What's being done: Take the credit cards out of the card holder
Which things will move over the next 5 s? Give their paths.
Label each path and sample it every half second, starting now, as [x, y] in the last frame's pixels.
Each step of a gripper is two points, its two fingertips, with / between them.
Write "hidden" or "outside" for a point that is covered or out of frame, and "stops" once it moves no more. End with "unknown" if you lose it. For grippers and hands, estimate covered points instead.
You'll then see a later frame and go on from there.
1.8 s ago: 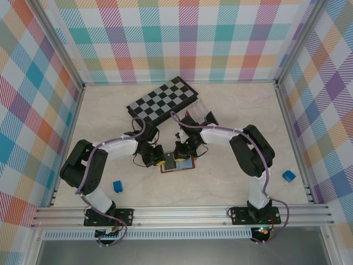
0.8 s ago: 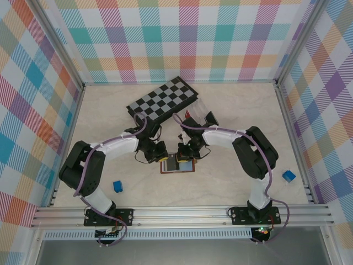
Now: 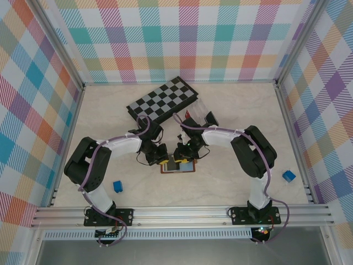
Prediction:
black credit card: [173, 162] [174, 162] [178, 161] [183, 152] [191, 137] [208, 116] [210, 118] [211, 120] hidden hidden hidden
robot's left gripper: [167, 162]/[167, 162] [166, 162]/[167, 162] [166, 162]/[167, 162] [158, 156]/[169, 151] [153, 150]/[170, 141] [136, 150]/[154, 142] [131, 153]/[150, 145] [132, 154]/[151, 146] [135, 156]/[154, 148] [137, 157]/[155, 149] [141, 159]/[158, 151]
robot's right gripper: [175, 161]/[179, 162] [177, 161]/[178, 161] [183, 160]/[183, 160] [186, 152]/[186, 152] [192, 137]/[192, 137] [211, 115]/[211, 115] [216, 115]/[216, 115] [215, 116]/[215, 116] [215, 117]/[215, 117] [212, 117]/[216, 115] [204, 125]/[214, 125]

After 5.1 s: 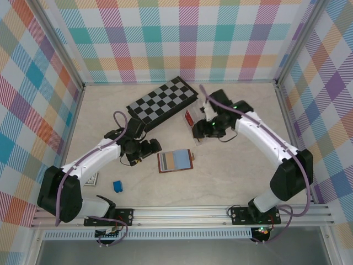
robot's left gripper: [141, 160]/[158, 151] [132, 161]/[148, 150] [130, 162]/[146, 151] [138, 162]/[152, 151] [154, 160]/[159, 156] [161, 161]/[164, 159] [162, 163]/[164, 162] [163, 163]/[166, 161] [165, 162]/[165, 161] [162, 158]/[162, 158] [167, 157]/[173, 154]
robot's right gripper: [195, 135]/[206, 135] [171, 161]/[185, 157] [170, 161]/[184, 157] [173, 162]/[185, 159] [175, 162]/[184, 159] [175, 162]/[184, 159] [175, 162]/[184, 159] [175, 162]/[183, 160] [174, 162]/[183, 160] [174, 151]/[188, 149] [181, 147]/[196, 148]

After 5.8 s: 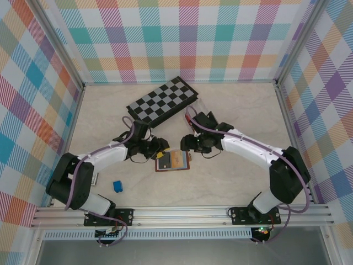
orange credit card: [177, 160] [177, 160] [177, 160] [177, 160] [177, 160] [177, 160] [176, 160] [176, 160] [176, 160] [171, 160] [163, 157]
robot's left gripper: [165, 153]/[169, 148] [159, 159]/[161, 156] [166, 159]/[168, 156] [169, 158]/[171, 156] [170, 159]/[172, 157] [171, 159]/[173, 157] [170, 159]/[172, 157] [172, 158]/[172, 158] [171, 158]/[171, 158] [167, 157]/[167, 157] [159, 154]/[159, 154]
robot's right gripper: [184, 147]/[196, 148] [173, 153]/[180, 153] [180, 157]/[183, 157] [181, 157]/[183, 157] [181, 159]/[183, 159] [181, 159]/[182, 159] [181, 159]/[182, 159] [181, 159]/[182, 159] [181, 159]/[182, 159] [181, 159]/[182, 159] [175, 153]/[180, 153]

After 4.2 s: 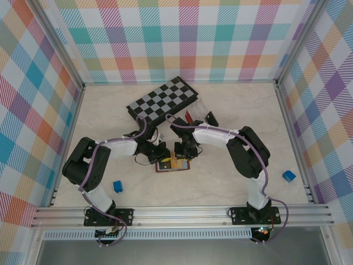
orange credit card: [176, 160] [167, 159] [164, 153] [169, 139] [177, 130] [186, 130] [195, 129] [197, 130] stops
robot's left gripper: [170, 158]/[170, 158] [164, 157]/[164, 157] [158, 151]/[158, 151] [164, 136]/[164, 136] [167, 128]/[167, 128] [166, 132]/[167, 130] [144, 150]/[158, 140] [140, 153]/[156, 143] [140, 154]/[156, 144] [140, 155]/[156, 144] [143, 157]/[158, 146]
robot's right gripper: [181, 159]/[182, 160] [180, 159]/[182, 159] [171, 144]/[181, 145] [174, 136]/[186, 143] [175, 130]/[178, 136] [178, 131]/[178, 131] [196, 127]/[196, 127] [199, 130]/[199, 130] [199, 131]/[199, 131] [198, 132]/[201, 131] [189, 133]/[197, 131]

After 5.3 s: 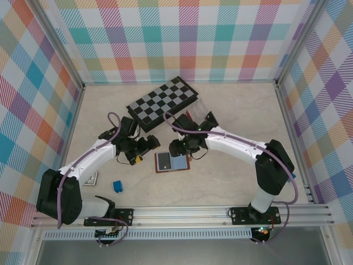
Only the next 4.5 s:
robot's left gripper: [142, 158]/[157, 147] [138, 161]/[153, 150] [149, 159]/[156, 152] [155, 160]/[158, 157] [157, 162]/[158, 161] [157, 162]/[158, 162] [157, 159]/[157, 159] [159, 161]/[159, 161] stops
robot's right gripper: [174, 152]/[184, 149] [167, 161]/[173, 161] stops

